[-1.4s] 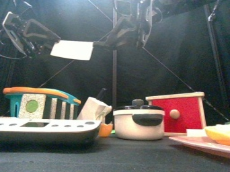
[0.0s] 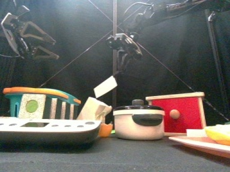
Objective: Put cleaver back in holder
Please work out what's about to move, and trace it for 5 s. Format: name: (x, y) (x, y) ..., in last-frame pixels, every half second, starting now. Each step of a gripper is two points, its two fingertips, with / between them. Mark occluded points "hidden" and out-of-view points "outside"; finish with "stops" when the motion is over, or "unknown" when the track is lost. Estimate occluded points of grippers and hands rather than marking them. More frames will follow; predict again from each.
white cleaver with black handle: (107, 85) (108, 87) (109, 88) (109, 88) (108, 87) (108, 88) (107, 90) (106, 92) (107, 91) (106, 90) (103, 90)
robot's left gripper: (55, 53)/(52, 41) (54, 56)/(51, 44) (54, 56)/(51, 44) (54, 57)/(51, 46) (54, 57)/(51, 46) (54, 58)/(51, 46) (54, 58)/(51, 47) (54, 58)/(51, 47) stops
robot's right gripper: (119, 68)/(122, 70) (119, 70)/(123, 73) (120, 70)/(123, 73) (119, 68)/(122, 71) (119, 69)/(122, 71) (119, 69)/(122, 71) (119, 71)/(122, 73) (118, 75)/(121, 77) (116, 72)/(119, 74) (114, 71)/(116, 73) (108, 70)/(111, 72)

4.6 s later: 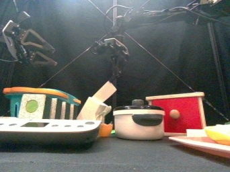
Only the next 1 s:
white cleaver with black handle: (106, 90) (102, 90) (97, 95)
robot's right gripper: (113, 71)/(115, 73) (107, 70)/(110, 72) (101, 67)/(108, 72)

